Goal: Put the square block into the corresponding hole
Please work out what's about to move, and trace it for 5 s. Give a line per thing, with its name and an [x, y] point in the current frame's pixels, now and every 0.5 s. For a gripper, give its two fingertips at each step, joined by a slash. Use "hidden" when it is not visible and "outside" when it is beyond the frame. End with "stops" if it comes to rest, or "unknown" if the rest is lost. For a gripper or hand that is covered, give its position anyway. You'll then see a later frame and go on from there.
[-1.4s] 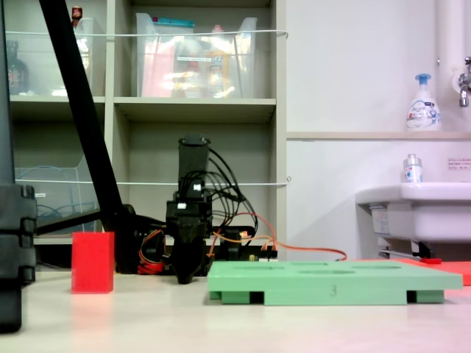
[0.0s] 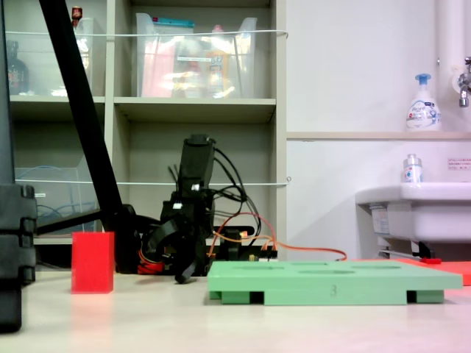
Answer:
red square block: [93, 263] [93, 263] [93, 263] [93, 263] [95, 263] [105, 262] [108, 260] [115, 251] [154, 217] [254, 212] [282, 225]
black robot gripper: [151, 249]/[180, 282] [120, 223]/[167, 244] [89, 207]/[154, 229] [65, 215]/[145, 240] [59, 242]/[137, 264] [66, 259]/[133, 268] [78, 257]/[133, 264] [91, 249]/[138, 253] [130, 219]/[178, 221] [232, 213]/[276, 214] [261, 226]/[303, 226]

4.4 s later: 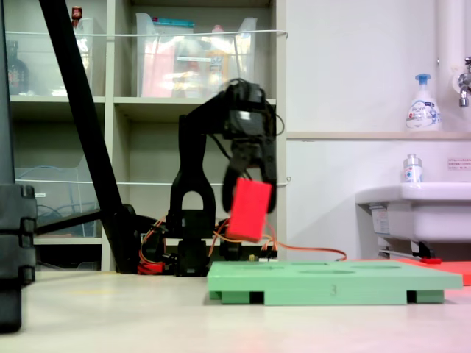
red square block: [249, 210] [277, 222] [302, 230] [312, 237] [314, 244] [315, 251] [309, 258] stops
black robot gripper: [227, 211]/[270, 212] [256, 223]/[298, 224] [281, 231]/[323, 231] [291, 238]/[334, 238] [291, 244]/[335, 247] [290, 251]/[336, 257] [275, 215]/[339, 224] [214, 110]/[271, 128] [141, 114]/[168, 162] [190, 283]/[194, 283] [191, 283]/[194, 283]

